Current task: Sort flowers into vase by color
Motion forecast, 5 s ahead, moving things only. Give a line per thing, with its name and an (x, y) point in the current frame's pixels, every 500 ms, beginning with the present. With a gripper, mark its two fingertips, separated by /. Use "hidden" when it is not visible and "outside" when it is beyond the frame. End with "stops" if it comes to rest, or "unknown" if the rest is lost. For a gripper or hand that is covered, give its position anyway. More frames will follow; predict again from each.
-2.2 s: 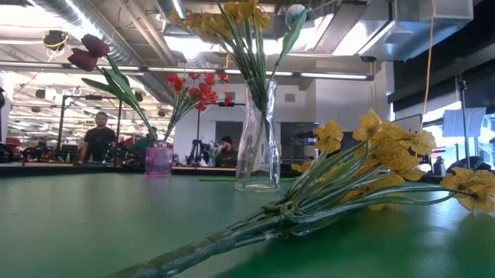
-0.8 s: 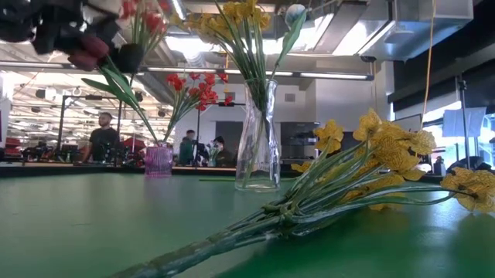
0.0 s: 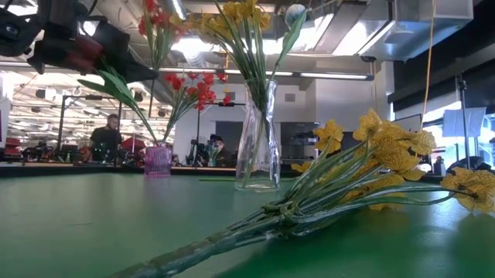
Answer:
red flower bunch: (159, 42) (172, 46) (177, 61) (176, 56) (171, 46) (172, 53) (176, 62) (177, 71) (176, 74) (176, 79) (161, 77)
red flower bunch: (189, 100) (189, 100) (185, 101) (183, 102) (183, 102) (183, 102) (183, 102) (183, 102) (180, 101) (170, 97) (172, 100)
robot's left gripper: (156, 74)/(156, 74) (169, 83)/(169, 83) (174, 103)/(174, 103) (175, 96)/(175, 96) (165, 91)/(165, 91) (168, 90)/(168, 90) (167, 95)/(167, 95) (171, 105)/(172, 105) (168, 116)/(173, 114) (161, 107)/(168, 104) (155, 89)/(163, 85)

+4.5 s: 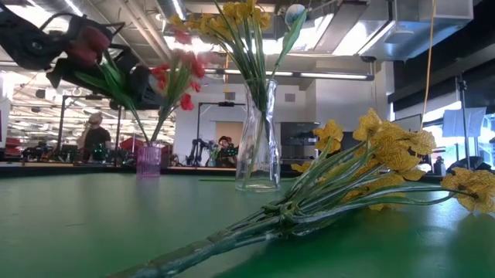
red flower bunch: (176, 79) (161, 77) (155, 76) (157, 76) (157, 76) (157, 76) (159, 76) (162, 76) (161, 76) (161, 76) (168, 79)
robot's left gripper: (161, 107)/(168, 104) (155, 89)/(163, 85) (152, 48)/(159, 43) outside (159, 6)/outside (151, 16)/(147, 13) (160, 36)/(156, 42) (164, 27)/(164, 38) (164, 16)/(166, 26) (157, 31)/(153, 36) (168, 59)/(167, 66)

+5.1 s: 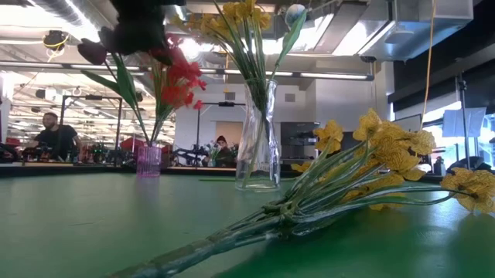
red flower bunch: (169, 80) (161, 82) (156, 79) (155, 79) (151, 77) (144, 74) stops
yellow flower bunch: (344, 188) (344, 188) (344, 188) (344, 188) (344, 188) (344, 188) (344, 188) (344, 188) (344, 188) (341, 192) (294, 186)
robot's left gripper: (169, 58)/(169, 64) (156, 53)/(158, 59) (145, 50)/(147, 56) (142, 57)/(145, 61) (141, 51)/(144, 54) outside outside outside (279, 111)/(325, 51) (252, 213)/(292, 210) (246, 216)/(248, 216)

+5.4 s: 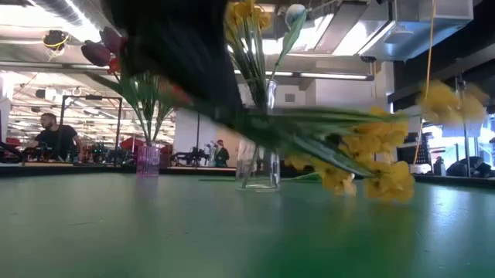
yellow flower bunch: (317, 139) (263, 184) (264, 184) (265, 184) (270, 176) (278, 162) hidden hidden hidden hidden hidden
robot's left gripper: (236, 122)/(236, 122) outside (234, 35)/(240, 20) (209, 155)/(220, 155) (217, 207)/(233, 219) (220, 191)/(222, 192) outside outside outside outside outside
robot's right gripper: outside outside outside outside outside/(352, 2) outside outside outside outside outside outside

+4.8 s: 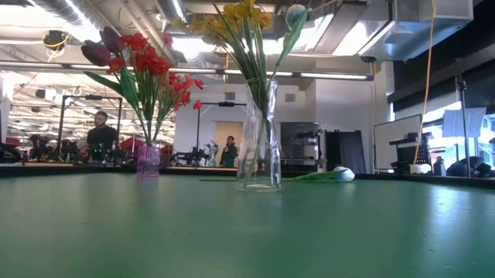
yellow flower bunch: hidden hidden hidden hidden hidden hidden hidden hidden (285, 29) (277, 38) (272, 45)
robot's right gripper: outside outside outside outside outside outside outside/(276, 1) (270, 30)/(270, 31) (271, 35)/(271, 48) (265, 28)/(266, 49) (288, 25)/(279, 50)

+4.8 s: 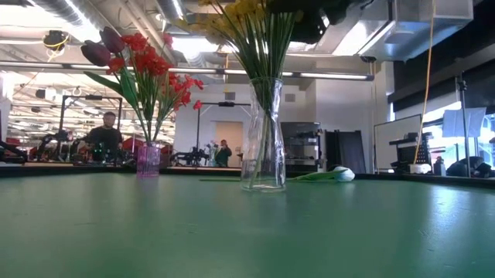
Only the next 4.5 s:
white tulip: (306, 177) (306, 177) (306, 177) (306, 177) (306, 177) (309, 177) (327, 169) (349, 127) (341, 74) (334, 32)
robot's right gripper: (270, 15)/(266, 41) (316, 28)/(303, 52) (367, 17)/(354, 35) (343, 120)/(344, 116) (321, 149)/(320, 148) (323, 180)/(323, 177) (336, 175)/(336, 175) (358, 126)/(359, 126) (347, 47)/(347, 47) (335, 31)/(335, 31)

